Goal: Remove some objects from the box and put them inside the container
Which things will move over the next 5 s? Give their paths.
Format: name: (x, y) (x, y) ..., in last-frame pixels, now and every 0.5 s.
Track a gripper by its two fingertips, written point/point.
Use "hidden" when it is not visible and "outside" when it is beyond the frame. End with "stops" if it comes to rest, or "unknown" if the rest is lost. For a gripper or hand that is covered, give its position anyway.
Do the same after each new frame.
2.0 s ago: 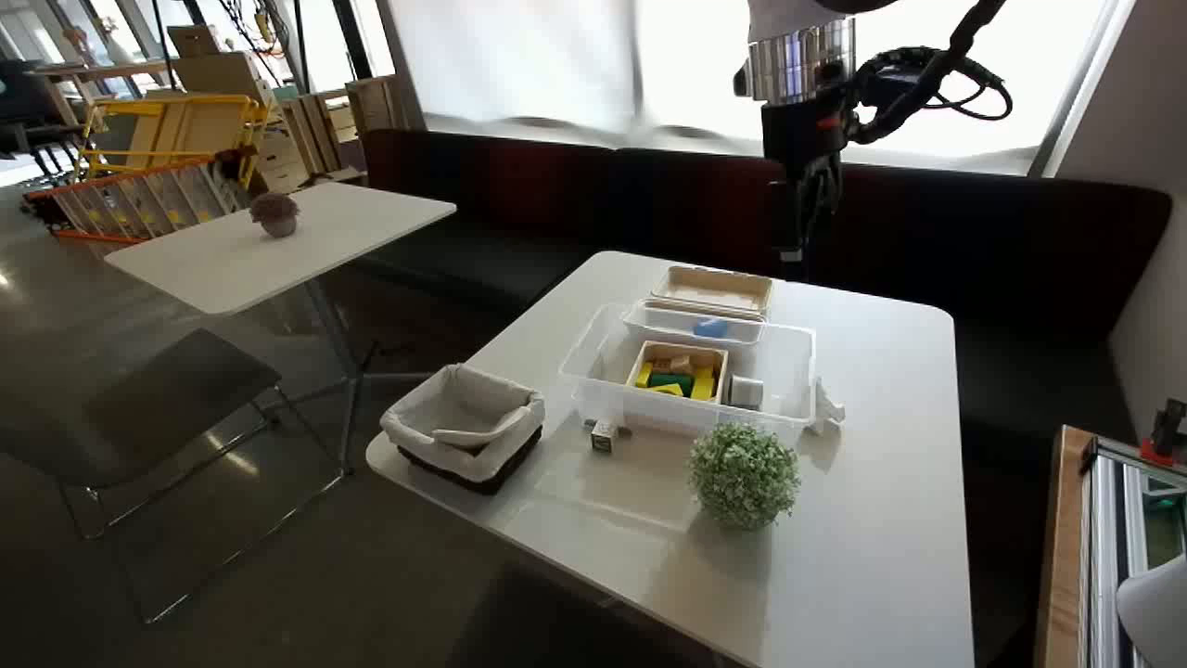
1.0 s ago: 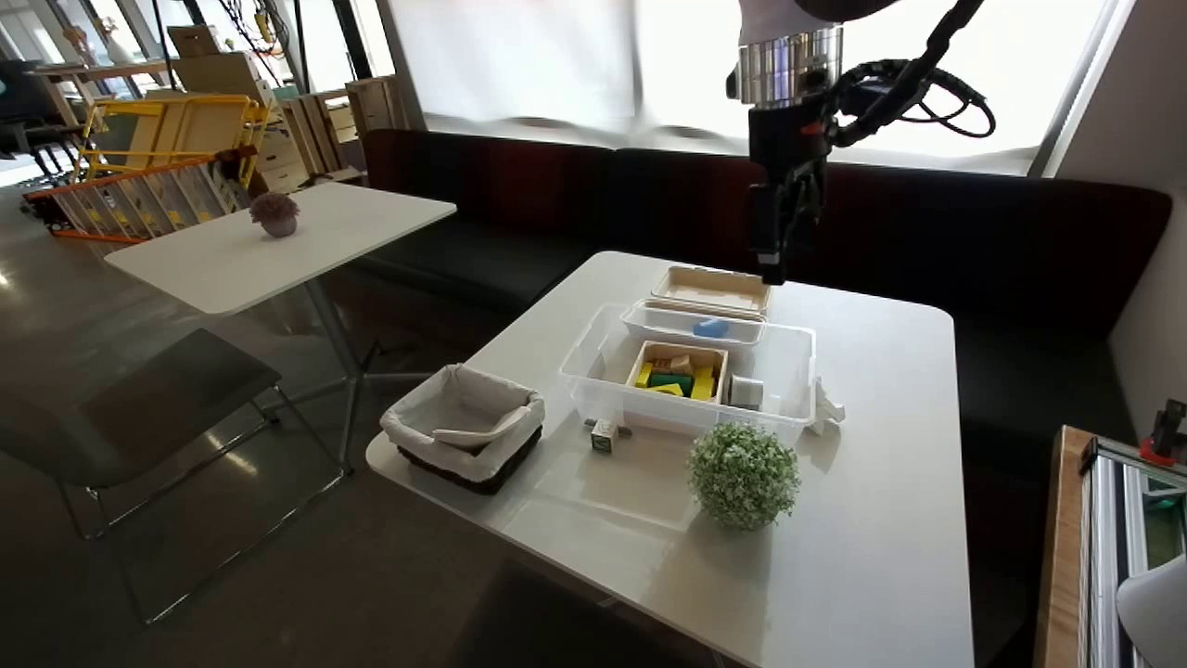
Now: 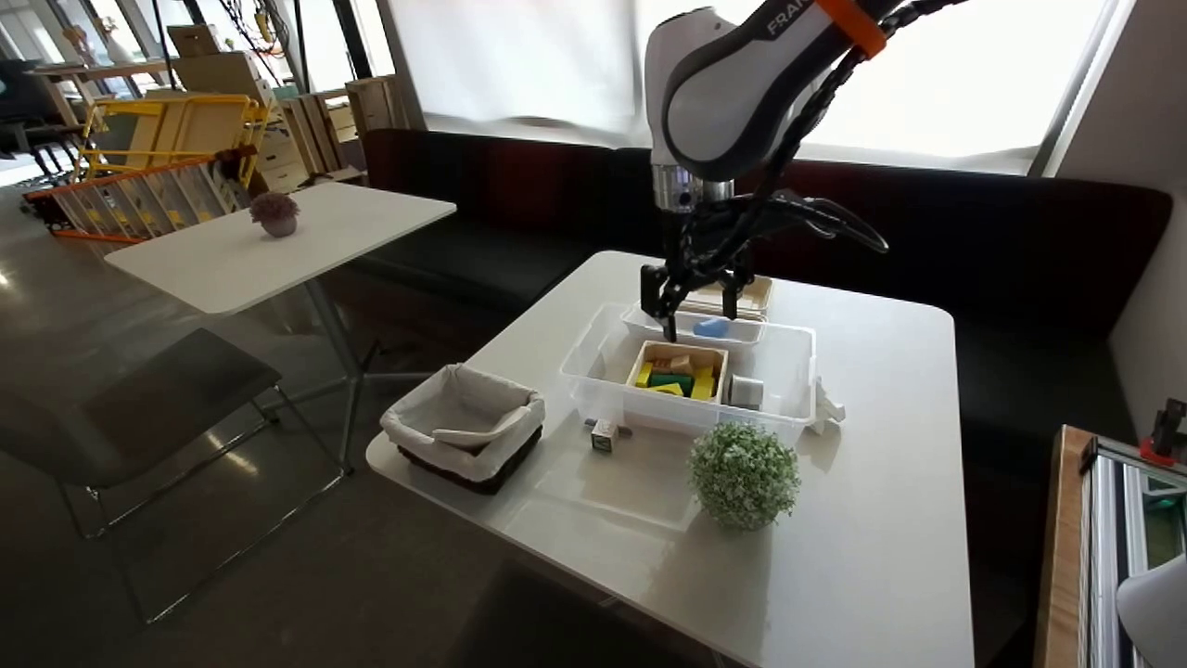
small wooden block: (681, 364) (681, 364) (681, 364) (681, 364) (681, 364) (681, 364) (681, 364) (681, 364) (683, 364) (681, 360) (681, 324)
gripper: (727, 317)/(673, 338) (732, 315)/(676, 334) (736, 331)/(674, 342) (718, 350)/(661, 351) (720, 349)/(667, 350) (715, 357)/(669, 358) (708, 360)/(665, 360) (704, 360)/(664, 360) (694, 360)/(674, 359) (692, 357)/(673, 356) (691, 321)/(671, 319)

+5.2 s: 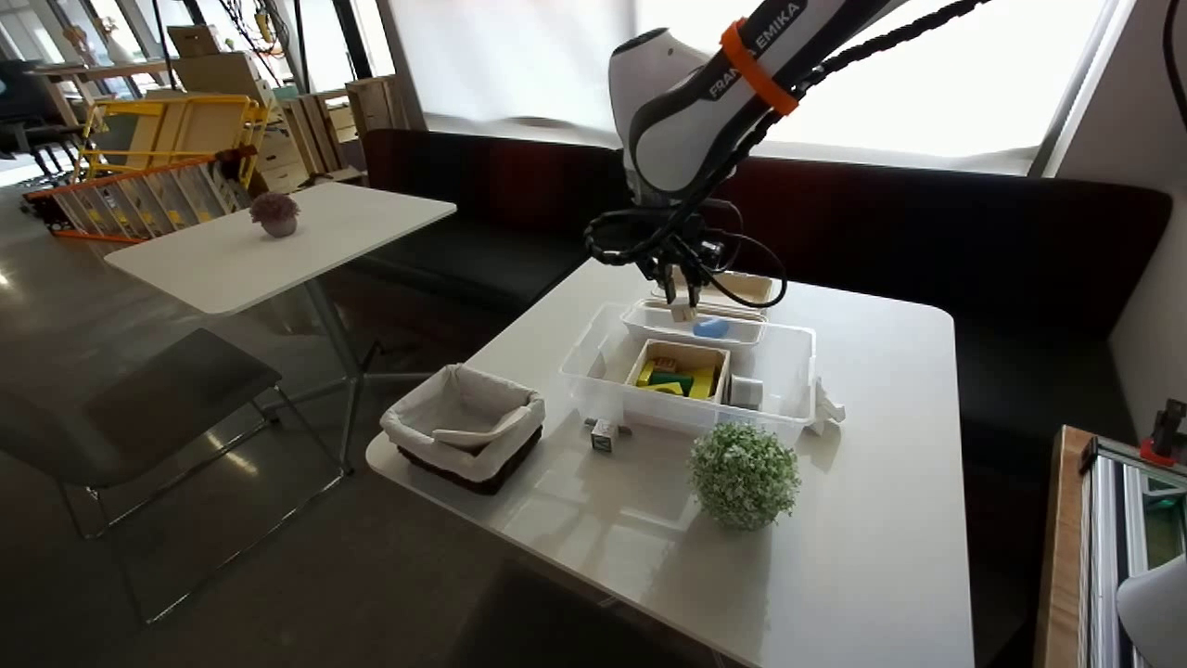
small wooden block: (681, 308) (688, 284) (687, 305) (686, 329) (681, 330) (675, 332) (675, 332) (675, 332) (675, 332) hidden hidden
gripper: (694, 300)/(674, 299) (701, 275)/(682, 273) (705, 281)/(686, 279) (700, 292)/(669, 288) (703, 295)/(651, 293) (713, 304)/(657, 307) (708, 333)/(654, 333) (697, 352)/(659, 350) (688, 362)/(659, 360) (682, 366)/(652, 362) (674, 366)/(654, 363)

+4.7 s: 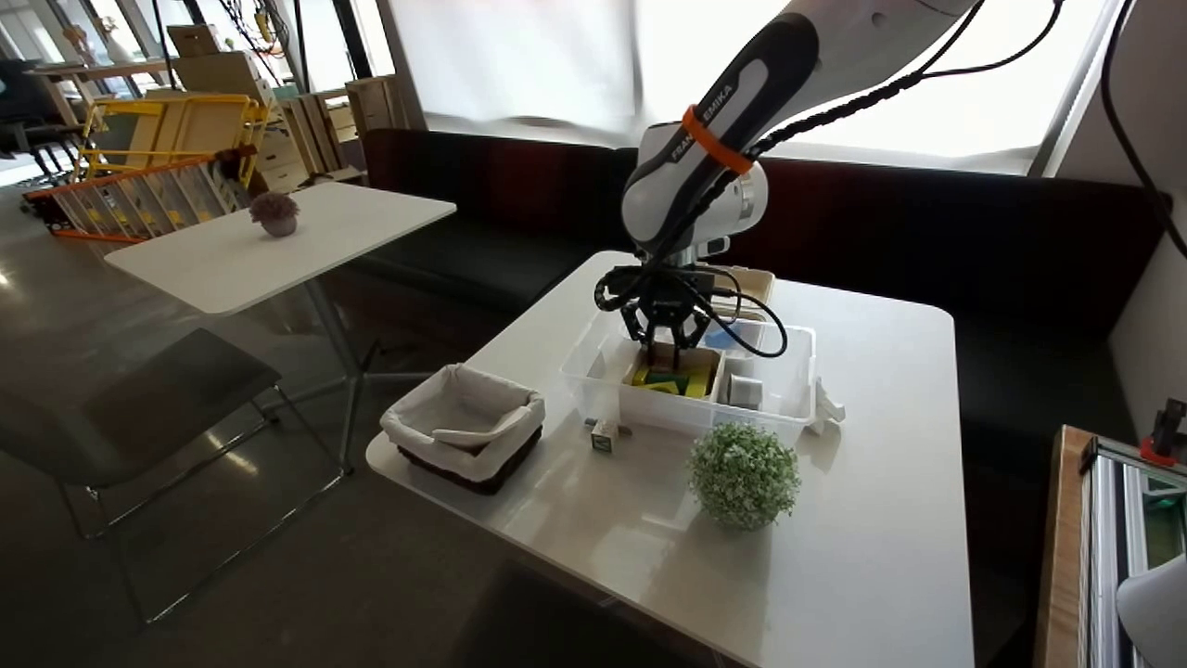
wooden letter cube: (660, 367) (663, 367) (671, 368) (682, 370) stops
beige box of coloured blocks: (671, 379) (674, 379) (682, 380) (692, 382) stops
small grey container: (746, 393) (746, 393) (751, 394) (760, 395) (766, 395) stops
gripper: (676, 366)/(653, 363) (674, 365)/(656, 363) (682, 366)/(666, 364) (697, 367)/(683, 365) (715, 368)/(686, 366) (723, 370)/(679, 366) (716, 371)/(682, 368) (722, 372)/(679, 368) (720, 372)/(681, 369) (702, 374)/(696, 373) (700, 372)/(699, 372)

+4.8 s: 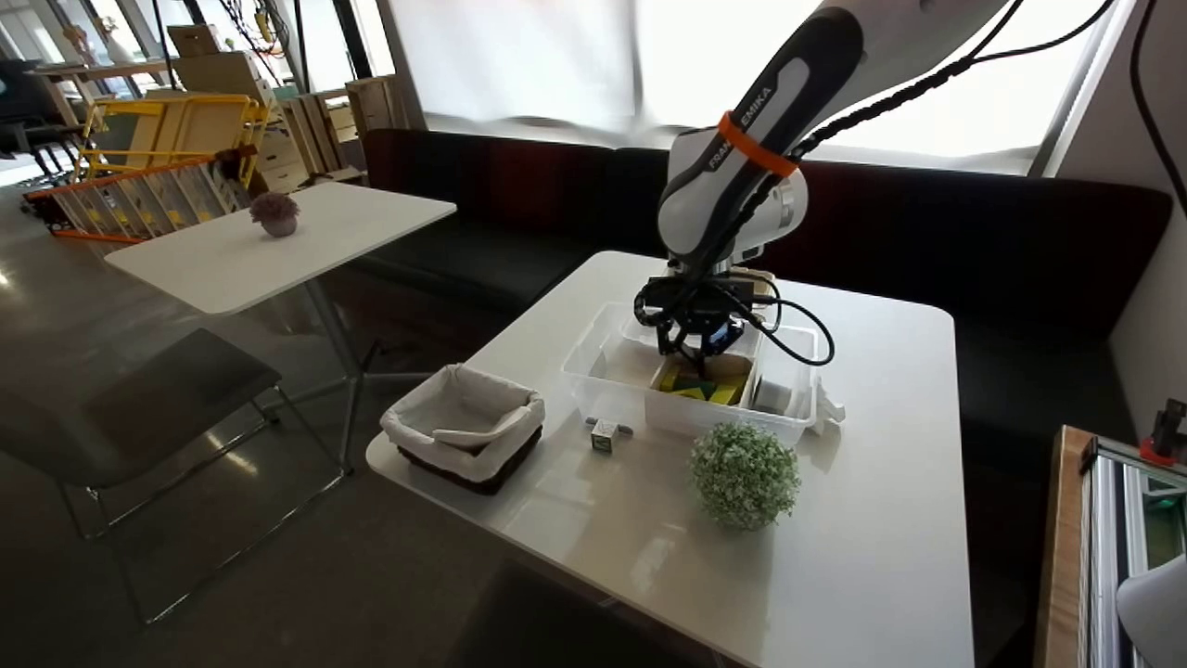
gripper: (700, 373)/(699, 373) (707, 371)/(695, 370) (730, 367)/(685, 365) (729, 369)/(683, 366) (718, 370)/(669, 363) (718, 377)/(678, 370) (713, 375)/(688, 371) (713, 370)/(699, 368) (726, 365)/(683, 360) (729, 369)/(684, 363) (730, 375)/(686, 369)

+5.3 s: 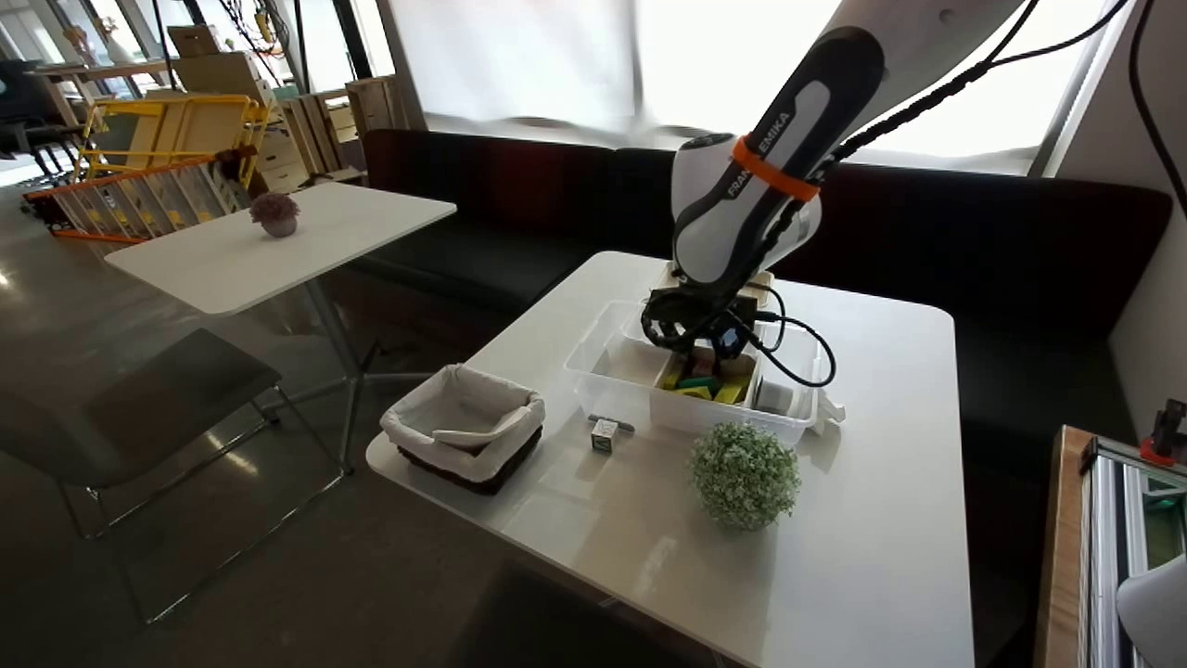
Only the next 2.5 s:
wooden letter cube: (701, 371) (699, 343) (696, 268) (693, 260) (696, 303) (699, 336)
gripper: (716, 373)/(692, 370) (712, 345)/(691, 343) (709, 268)/(689, 264) (706, 259)/(686, 255) (717, 261)/(672, 253) (747, 251)/(688, 253)

